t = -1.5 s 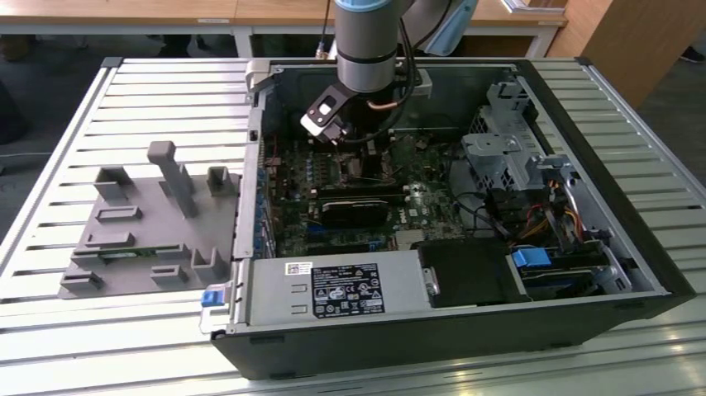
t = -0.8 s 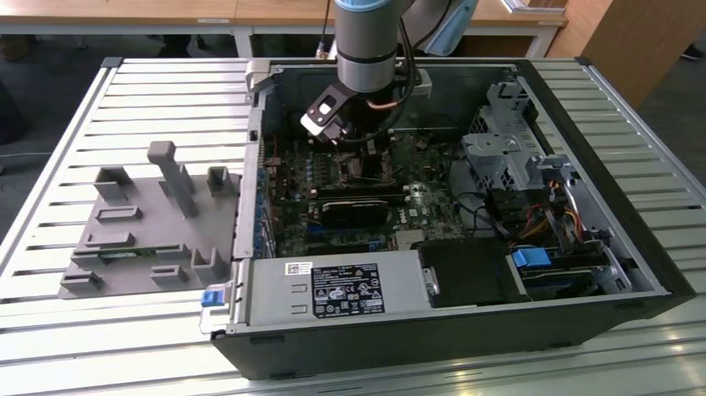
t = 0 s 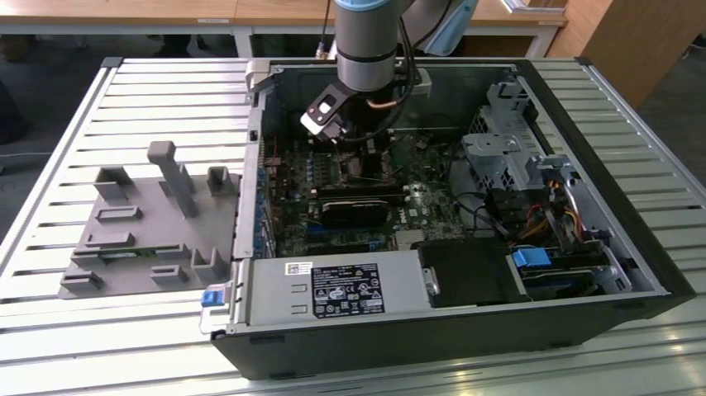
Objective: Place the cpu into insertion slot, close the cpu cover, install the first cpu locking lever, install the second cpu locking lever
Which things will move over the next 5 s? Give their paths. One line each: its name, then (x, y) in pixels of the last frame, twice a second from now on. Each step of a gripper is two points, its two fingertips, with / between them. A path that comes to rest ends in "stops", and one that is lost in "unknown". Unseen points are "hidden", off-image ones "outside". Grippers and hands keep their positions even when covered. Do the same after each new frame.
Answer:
gripper: (366, 183)/(362, 160) (366, 181)/(362, 159) (366, 178)/(362, 156) (367, 176)/(363, 155) (366, 172)/(363, 159) (365, 166)/(364, 163) (365, 164)/(365, 163) (365, 162)/(365, 161) stops

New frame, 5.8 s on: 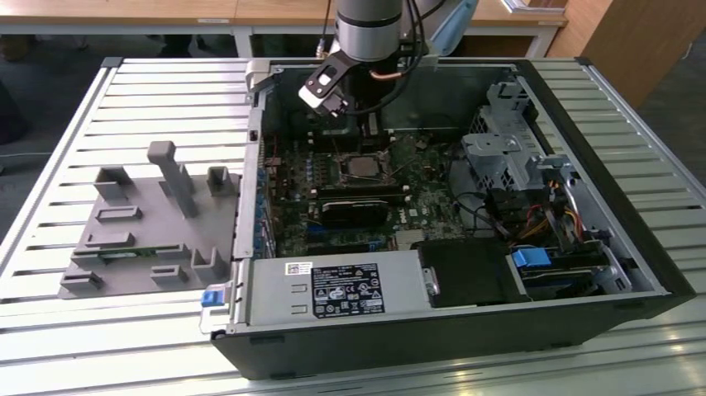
gripper: (366, 156)/(366, 155) (366, 156)/(366, 154) (366, 154)/(366, 153) (366, 152)/(366, 151) (367, 148)/(366, 147) (367, 145)/(367, 143) (368, 139)/(368, 138) (368, 138)/(368, 137) (368, 141)/(368, 140) (371, 141)/(370, 140) (376, 141)/(376, 140)

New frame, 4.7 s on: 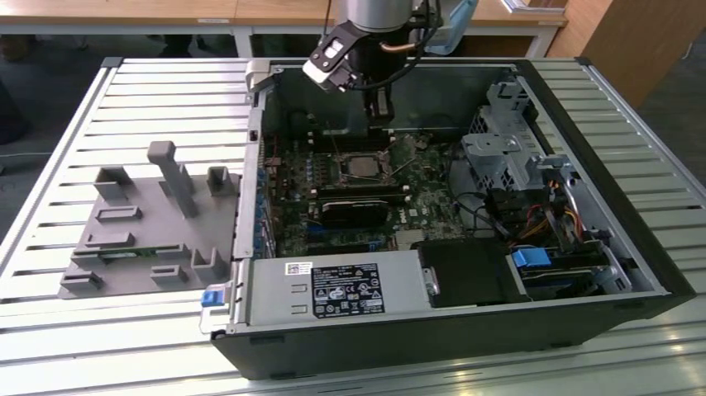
gripper: (373, 141)/(373, 140) (376, 140)/(376, 139) (380, 139)/(380, 138) (388, 139)/(388, 138) (395, 139)/(395, 138) (402, 139)/(401, 138) (405, 139)/(404, 138) (409, 139)/(409, 138) (412, 140)/(411, 139) (415, 141)/(415, 140) (418, 143)/(417, 142)

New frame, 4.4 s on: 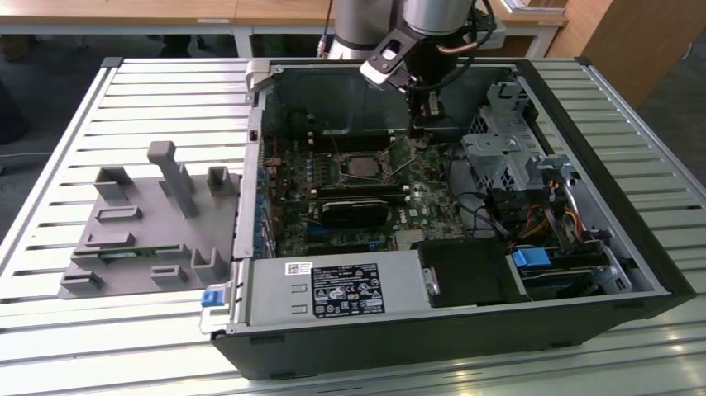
gripper: (414, 141)/(414, 140) (418, 142)/(417, 141) (419, 145)/(419, 144) (422, 146)/(421, 145) (424, 147)/(424, 146) (425, 148)/(425, 146) (425, 149)/(425, 148) (425, 151)/(424, 150) (424, 152)/(424, 151) (422, 152)/(422, 151) (419, 153)/(418, 151)

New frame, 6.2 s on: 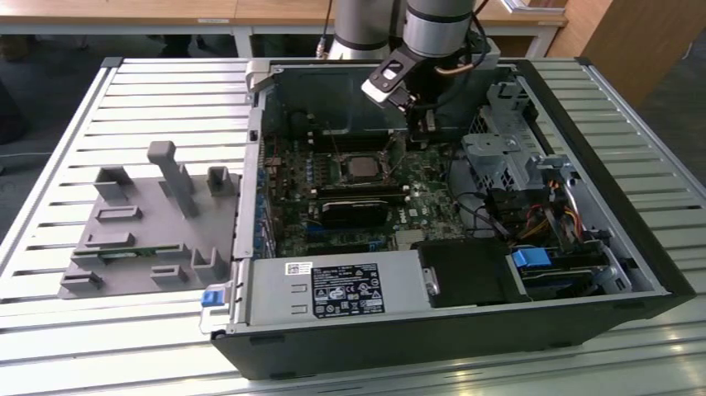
metal cpu locking lever: (395, 166) (391, 165) (387, 165) (384, 164) (380, 165) (376, 165) (373, 167) stops
gripper: (411, 153)/(410, 152) (406, 153)/(406, 152) (400, 154)/(400, 153) (393, 154)/(393, 153) (386, 155)/(386, 154) (378, 157)/(378, 156) (371, 158)/(371, 157) stops

